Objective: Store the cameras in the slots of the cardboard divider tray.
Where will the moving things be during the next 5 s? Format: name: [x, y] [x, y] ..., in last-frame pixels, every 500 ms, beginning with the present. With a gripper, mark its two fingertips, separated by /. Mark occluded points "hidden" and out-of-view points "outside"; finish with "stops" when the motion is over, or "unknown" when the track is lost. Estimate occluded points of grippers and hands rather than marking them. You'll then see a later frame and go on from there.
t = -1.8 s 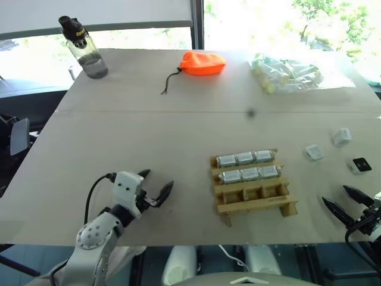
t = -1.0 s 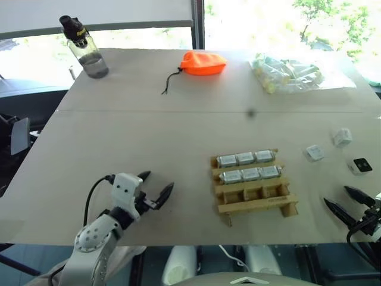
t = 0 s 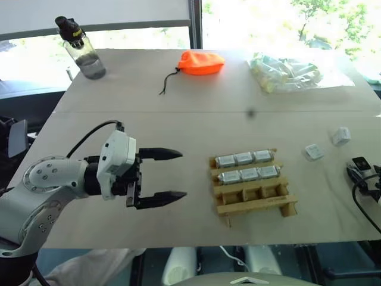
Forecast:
silver camera with black face: [360, 166] [358, 166] [334, 155] [281, 148] [249, 161] [245, 162] [242, 163] [241, 167] [240, 171] [242, 178] [236, 180]
left gripper: [183, 155]/[187, 194] [183, 157]/[185, 198] [195, 152]/[197, 190] [220, 138]/[227, 164] [234, 140]/[244, 158] [233, 147]/[240, 159] [232, 153]/[237, 161] [233, 157]/[236, 167] [233, 162]/[235, 173] [235, 169]/[236, 181] [230, 173]/[231, 185]
right gripper: [347, 167]/[374, 165] [347, 167]/[369, 165] [325, 159]/[342, 151] [277, 156]/[283, 138] [249, 167]/[243, 149] [245, 168]/[239, 150] [242, 168]/[235, 151] [278, 181]/[275, 158] [314, 193]/[315, 166] [330, 196]/[332, 166] [326, 212]/[322, 177]

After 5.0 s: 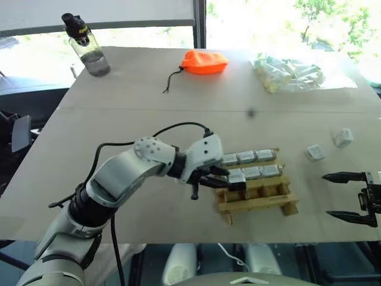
silver camera with black face: [236, 180] [238, 187] [237, 190] [237, 192] stops
small wrapped silver camera: [314, 153] [314, 153] [314, 153] [314, 153] [314, 153] [314, 153] [314, 153] [314, 153] [314, 153] [314, 152] [292, 154]
left gripper: [230, 173]/[231, 185] [232, 177]/[233, 189] [231, 181]/[232, 193] [230, 181]/[233, 195] [230, 163]/[236, 187] [228, 143]/[237, 169] [220, 136]/[229, 160] [204, 145]/[210, 176] [198, 154]/[202, 189] [203, 150]/[210, 182] [224, 145]/[232, 169]
right gripper: [326, 212]/[322, 177] [329, 206]/[326, 170] [331, 204]/[328, 169] [331, 202]/[329, 168] [332, 198]/[331, 165] [327, 185]/[332, 159] [318, 162]/[337, 147] [310, 159]/[331, 150] [305, 157]/[328, 150] [304, 157]/[323, 148] [289, 162]/[293, 145]

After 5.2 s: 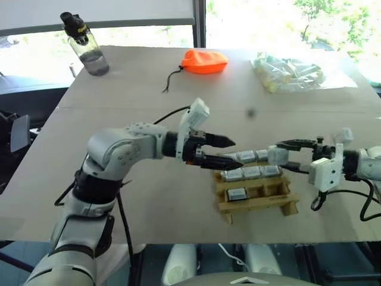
small wrapped silver camera: [278, 155] [255, 164] [255, 163] [258, 163] [258, 169] [256, 178] [259, 182] [259, 187] [255, 190] stops
left gripper: [236, 144]/[243, 165] [243, 154]/[247, 176] [246, 153]/[251, 173] [247, 155]/[252, 164] [248, 162]/[252, 172] [247, 171]/[250, 182] [250, 174]/[253, 186] [251, 178]/[253, 191] [247, 183]/[249, 195] [245, 172]/[248, 187] [245, 141]/[250, 162]
right gripper: [279, 165]/[275, 144] [256, 170]/[249, 153] [257, 169]/[249, 151] [260, 171]/[254, 148] [284, 190]/[280, 156] [319, 211]/[314, 174] [323, 209]/[317, 174] [326, 208]/[321, 173] [327, 208]/[323, 174] [329, 202]/[327, 170] [332, 182]/[338, 155]

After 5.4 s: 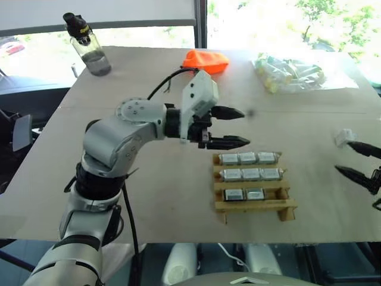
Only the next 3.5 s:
small wrapped silver camera: [344, 138] [344, 138] [344, 138] [342, 136] [317, 159] [288, 189] [281, 191] [277, 190]
left gripper: [245, 116]/[251, 142] [224, 115]/[234, 137] [217, 114]/[228, 137] [210, 125]/[220, 147] [208, 146]/[212, 173] [206, 169]/[204, 202] [205, 170]/[203, 203] [203, 171]/[201, 203]
right gripper: [335, 166]/[347, 143] [339, 142]/[363, 137] [334, 137]/[356, 135] [334, 138]/[352, 134] [314, 165]/[322, 155] [289, 198]/[285, 181] [282, 199]/[277, 184] [289, 208]/[279, 176]

